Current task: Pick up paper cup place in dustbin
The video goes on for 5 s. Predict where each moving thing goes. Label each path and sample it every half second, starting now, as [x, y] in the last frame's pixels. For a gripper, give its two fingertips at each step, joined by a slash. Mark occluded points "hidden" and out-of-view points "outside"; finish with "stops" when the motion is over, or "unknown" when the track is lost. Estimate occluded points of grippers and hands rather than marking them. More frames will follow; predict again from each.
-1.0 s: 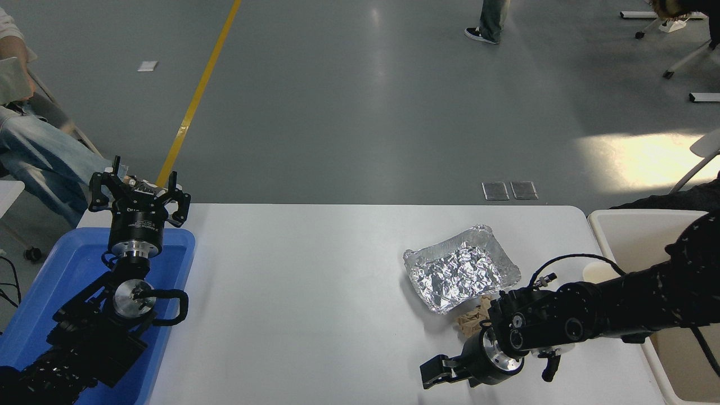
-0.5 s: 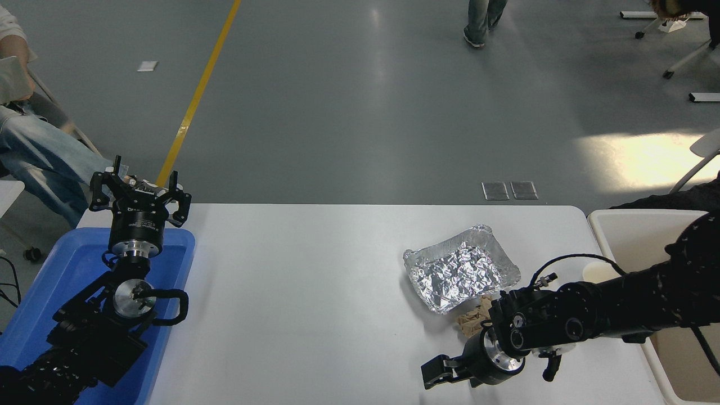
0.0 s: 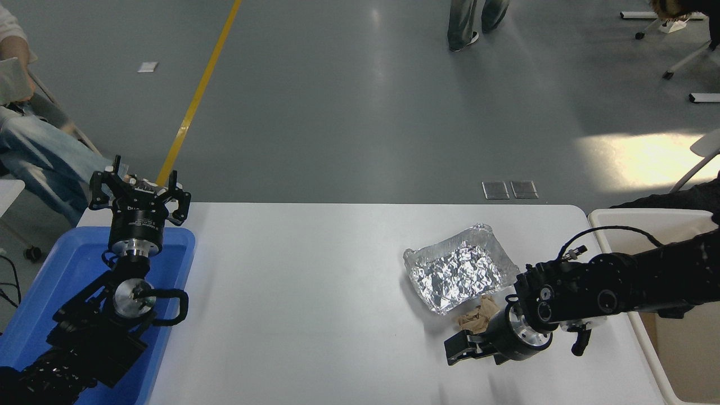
white paper cup: hidden [597, 288] [597, 288] [597, 288] [597, 288] [597, 288] [597, 288] [596, 288] [600, 285] [612, 269] [623, 229]
robot's right gripper: [454, 360]/[498, 359] [506, 271]/[558, 271] [538, 245]/[601, 240] [548, 246]/[614, 240] [549, 231]/[609, 223] [607, 243]/[663, 230] [598, 270]/[650, 265] [608, 288]/[633, 287] [621, 284]/[621, 284] [631, 266]/[631, 266] [650, 219]/[650, 219]

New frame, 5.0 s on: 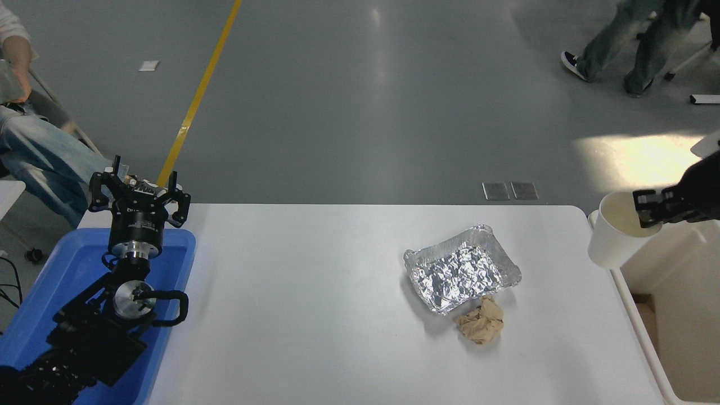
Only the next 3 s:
white paper cup: [622, 230] [669, 198] hidden [708, 271] [685, 298] hidden hidden
robot's right gripper: [650, 220]/[650, 220] [680, 189]/[680, 189] outside outside [709, 304]/outside [682, 275]/outside [666, 176]/outside

